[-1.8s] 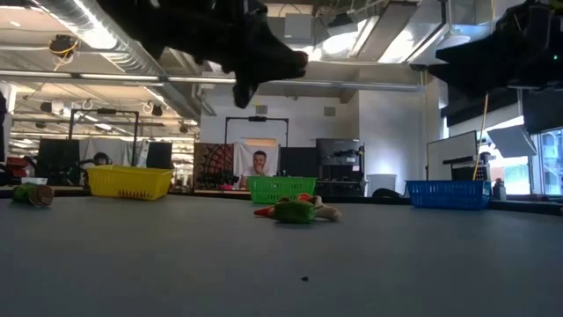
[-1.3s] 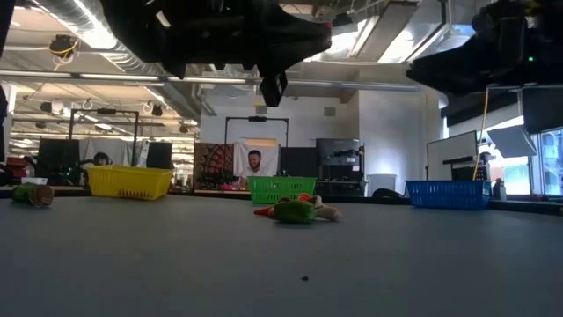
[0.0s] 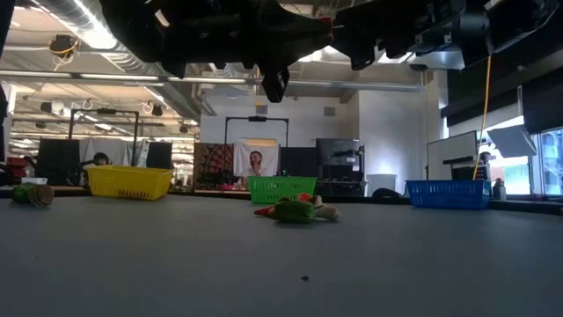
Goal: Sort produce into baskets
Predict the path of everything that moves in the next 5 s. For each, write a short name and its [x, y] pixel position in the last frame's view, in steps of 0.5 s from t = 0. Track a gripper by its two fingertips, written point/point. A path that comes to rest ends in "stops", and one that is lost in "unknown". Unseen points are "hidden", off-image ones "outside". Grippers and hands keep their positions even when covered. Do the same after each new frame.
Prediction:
red-capped mushroom: [327, 24] [325, 22] [323, 19] [336, 47] [360, 94] [386, 138] [413, 166] hidden hidden hidden hidden
robot's left gripper: [329, 37]/[328, 29] [329, 34]/[327, 27] [328, 35]/[326, 27] [312, 57]/[308, 32] [275, 108]/[279, 94] [256, 134]/[264, 125] stops
robot's right gripper: [337, 20]/[320, 38] [331, 26]/[320, 37] [325, 32]/[325, 32] [323, 37]/[323, 38] [348, 95]/[348, 95] [395, 141]/[395, 141] [424, 172]/[424, 172] [423, 177]/[431, 173] [384, 164]/[392, 164] [354, 146]/[360, 149] [340, 156]/[335, 159]

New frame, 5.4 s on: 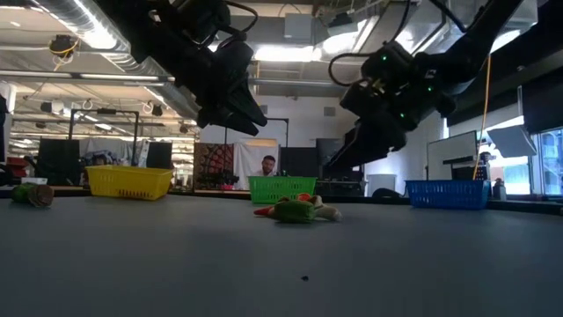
small red mushroom: [304, 199] [304, 199] [304, 199] [304, 199] [304, 199] [304, 199] [317, 191] [335, 180] hidden hidden hidden
robot's right gripper: [330, 168]/[326, 170] [315, 167]/[312, 167] [307, 196]/[306, 194] [301, 191]/[301, 190] [296, 202]/[298, 197] [295, 214]/[295, 211] [310, 207]/[310, 206] [362, 168]/[362, 167] [404, 156]/[405, 155] [423, 177]/[425, 177] [412, 175]/[421, 173]

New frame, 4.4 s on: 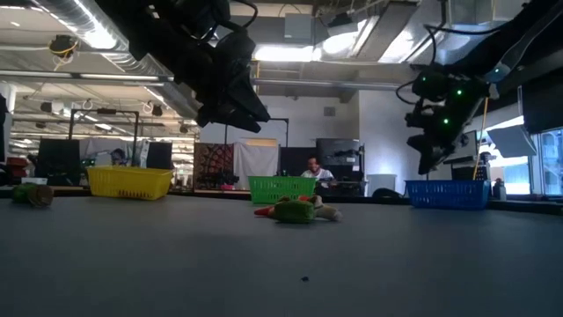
robot's left gripper: [260, 129]/[268, 119] [261, 128]/[268, 119] [267, 124]/[272, 113] [253, 162]/[258, 153] [168, 144]/[171, 139] [133, 152]/[138, 149] [70, 176]/[72, 179] [50, 187]/[49, 193] [50, 188]/[48, 193] [54, 189]/[54, 194] [29, 197]/[26, 203]
robot's right gripper: [421, 173]/[423, 173] [418, 179]/[426, 176] [378, 134]/[378, 142] [380, 123]/[371, 132] [382, 123]/[372, 132] [390, 135]/[379, 143] [394, 142]/[383, 149] stops

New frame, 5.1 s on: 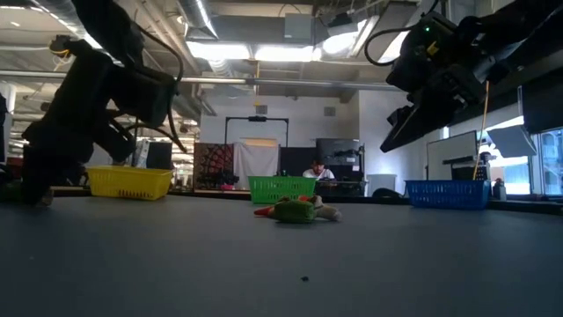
brown mushroom: [41, 196] [62, 181] [83, 166] [106, 144] [146, 119] [202, 94] [258, 72] [305, 33] [326, 14] stops
robot's left gripper: [29, 198]/[25, 204] [41, 203]/[39, 207] [47, 193]/[46, 194] [107, 152]/[108, 151] [142, 131]/[145, 130] [210, 100]/[213, 97] [266, 84]/[268, 80] [309, 46]/[310, 38] [325, 32]/[325, 23] [325, 32]/[325, 23] [324, 39]/[326, 20]
robot's right gripper: [394, 142]/[383, 149] [394, 142]/[383, 149] [394, 142]/[383, 149] [393, 141]/[382, 148] [384, 146]/[378, 153] [379, 141]/[372, 148] [350, 81]/[338, 86] [347, 29]/[334, 20] [323, 35]/[313, 24] [305, 38]/[301, 33] [304, 38]/[302, 36]

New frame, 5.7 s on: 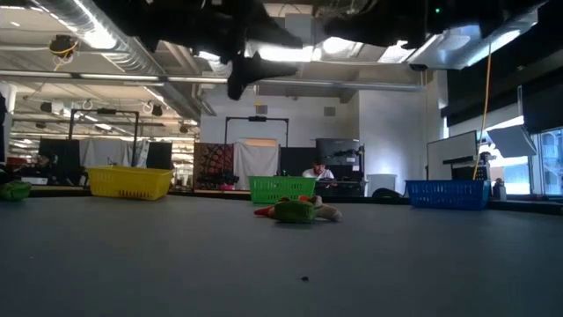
brown mushroom: [329, 19] [381, 77] hidden hidden hidden hidden hidden hidden hidden hidden hidden
robot's left gripper: [296, 70]/[301, 47] [273, 114]/[282, 97] stops
robot's right gripper: [328, 35]/[327, 35] [384, 85]/[385, 83] [413, 152]/[415, 150] [427, 181]/[430, 180] [426, 180]/[433, 175] [363, 111]/[362, 121] [371, 82]/[357, 97] [359, 129]/[344, 139] [340, 188]/[328, 192] [326, 209]/[321, 216] [323, 219]/[322, 220]

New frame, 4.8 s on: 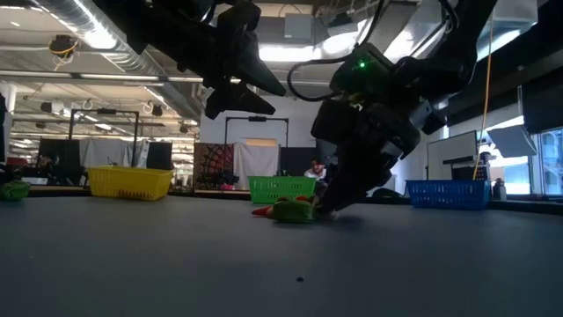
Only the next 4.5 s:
white mushroom: [322, 210] [331, 208] [367, 159] [389, 163] [412, 166] [425, 168] hidden hidden hidden hidden
robot's left gripper: [274, 110]/[283, 94] [274, 110]/[283, 94] [273, 111]/[283, 97] [273, 111]/[283, 97] [273, 111]/[283, 97] [273, 111]/[283, 97] [272, 112]/[282, 98] [270, 112]/[278, 98] [264, 122]/[273, 108] [194, 155]/[200, 152]
robot's right gripper: [322, 215]/[319, 220] [336, 211]/[335, 211] [373, 163]/[372, 163] [408, 150]/[409, 149] [426, 158]/[427, 157] [428, 172]/[430, 171] [410, 162]/[417, 160] [383, 121]/[380, 127] [394, 123]/[382, 131] [396, 138]/[385, 145]

